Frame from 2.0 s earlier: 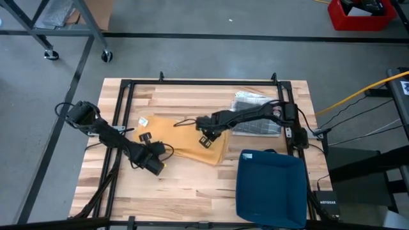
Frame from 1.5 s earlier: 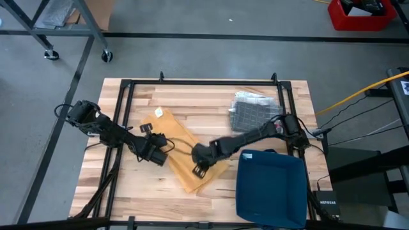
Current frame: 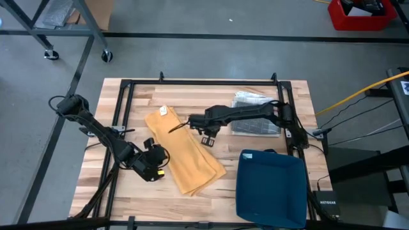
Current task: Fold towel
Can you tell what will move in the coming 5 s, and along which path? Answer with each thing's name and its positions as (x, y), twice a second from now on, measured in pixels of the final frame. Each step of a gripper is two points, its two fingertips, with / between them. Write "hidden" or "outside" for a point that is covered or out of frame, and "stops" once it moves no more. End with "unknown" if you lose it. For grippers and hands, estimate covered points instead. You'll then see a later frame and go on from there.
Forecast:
robot's left gripper: (167, 159)/(167, 159) (163, 153)/(163, 154) (165, 146)/(165, 146) (164, 134)/(165, 134) (164, 131)/(165, 131) (163, 137)/(163, 137) (163, 137)/(163, 137) (158, 133)/(158, 133) (166, 124)/(166, 125) (173, 116)/(173, 116) (178, 127)/(178, 127)
robot's right gripper: (211, 132)/(213, 129) (221, 144)/(222, 141) (221, 146)/(223, 144) (218, 154)/(220, 152) (212, 151)/(215, 149) (212, 148)/(215, 145) (202, 156)/(202, 156) (212, 160)/(213, 160) (207, 167)/(208, 167) (199, 171)/(200, 170) (201, 166)/(201, 166)

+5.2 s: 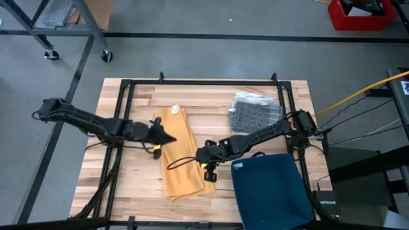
robot's left gripper: (176, 139)/(176, 139) (171, 150)/(170, 152) (170, 149)/(169, 157) (170, 150)/(169, 157) (164, 161)/(161, 168) (166, 169)/(163, 173) (166, 171)/(162, 175) (165, 174)/(161, 178) (169, 176)/(165, 180) (174, 172)/(170, 177) (172, 175)/(171, 176)
robot's right gripper: (201, 166)/(201, 166) (202, 166)/(202, 165) (201, 158)/(201, 157) (203, 155)/(204, 151) (207, 170)/(203, 159) (210, 170)/(202, 162) (212, 170)/(202, 165) (207, 173)/(198, 167) (208, 178)/(198, 172) (203, 180)/(193, 174) (199, 178)/(195, 173)

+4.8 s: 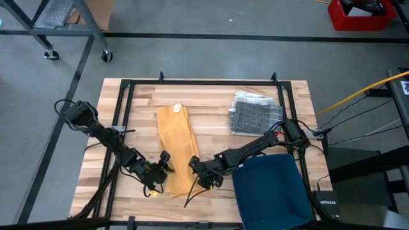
orange towel: (180, 152) (176, 156) (176, 161) (169, 153) (166, 149) (165, 151) (163, 151) (162, 151) (163, 150) (163, 147) (162, 144)
robot's left gripper: (174, 172)/(172, 176) (169, 180)/(169, 180) (166, 184)/(166, 184) (162, 174)/(162, 174) (162, 156)/(162, 156) (160, 159)/(160, 159) (157, 179)/(157, 179) (154, 165)/(154, 165) (150, 149)/(150, 149) (147, 139)/(148, 140) (145, 134)/(149, 138)
robot's right gripper: (201, 178)/(193, 172) (198, 180)/(198, 180) (191, 186)/(191, 186) (186, 170)/(186, 170) (179, 142)/(179, 142) (184, 150)/(184, 150) (184, 174)/(184, 174) (176, 152)/(176, 152) (177, 141)/(177, 141) (173, 130)/(174, 129) (173, 132)/(175, 127)

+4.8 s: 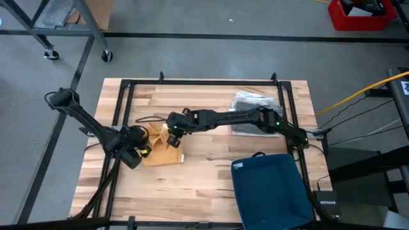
robot's left gripper: (146, 136)/(148, 138) (144, 131)/(149, 135) (140, 122)/(144, 125) (154, 133)/(156, 136) (157, 127)/(159, 128) (152, 122)/(153, 123) (150, 126)/(151, 127) (159, 125)/(160, 126) (159, 144)/(159, 145) (155, 143)/(155, 144) (155, 141)/(156, 142)
robot's right gripper: (172, 130)/(174, 128) (174, 127)/(178, 120) (173, 122)/(177, 116) (171, 140)/(173, 135) (173, 141)/(175, 136) (176, 143)/(178, 138) (186, 152)/(188, 147) (172, 147)/(175, 142) (170, 158)/(172, 152) (178, 167)/(180, 161) (182, 167)/(184, 162)

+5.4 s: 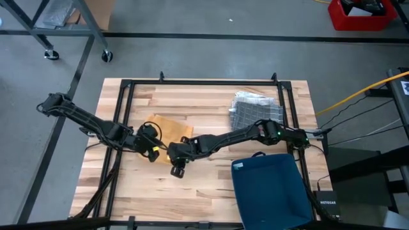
orange towel: (166, 141) (166, 141) (166, 141) (166, 141) (166, 141) (166, 141) (165, 142) (165, 143) (165, 145) (163, 151) (163, 159)
robot's left gripper: (162, 143)/(163, 144) (155, 152)/(155, 152) (153, 152)/(153, 153) (156, 149)/(155, 157) (152, 153)/(150, 161) (151, 153)/(149, 161) (151, 153)/(149, 162) (153, 155)/(151, 163) (153, 159)/(153, 161) (153, 170)/(153, 171) (151, 186)/(151, 186)
robot's right gripper: (173, 164)/(175, 158) (173, 164)/(174, 158) (169, 158)/(170, 152) (171, 164)/(172, 159) (171, 163)/(171, 157) (172, 164)/(172, 158) (174, 166)/(175, 160) (174, 168)/(176, 162) (177, 164)/(177, 163) (183, 170)/(183, 170) (182, 177)/(182, 177)

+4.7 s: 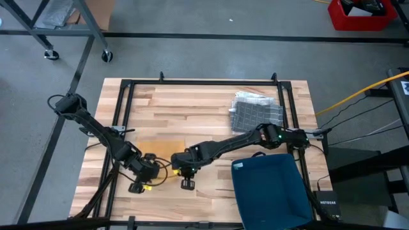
orange towel: (162, 159) (164, 160) (164, 144) (167, 149) (169, 147) (170, 145) (173, 160) (175, 163) (179, 159) (182, 149) (184, 142)
robot's left gripper: (150, 181)/(150, 181) (152, 174)/(152, 175) (153, 157)/(153, 157) (153, 165)/(152, 165) (155, 161)/(154, 162) (160, 151)/(160, 151) (162, 172)/(162, 172) (162, 172)/(161, 173) (167, 163)/(167, 163) (172, 143)/(172, 145) (172, 123)/(173, 129)
robot's right gripper: (184, 176)/(184, 176) (180, 171)/(180, 171) (181, 167)/(181, 166) (193, 167)/(193, 167) (191, 168)/(191, 167) (193, 160)/(193, 160) (196, 173)/(196, 173) (197, 171)/(197, 171) (198, 167)/(198, 167) (195, 156)/(195, 155) (196, 149)/(197, 142)

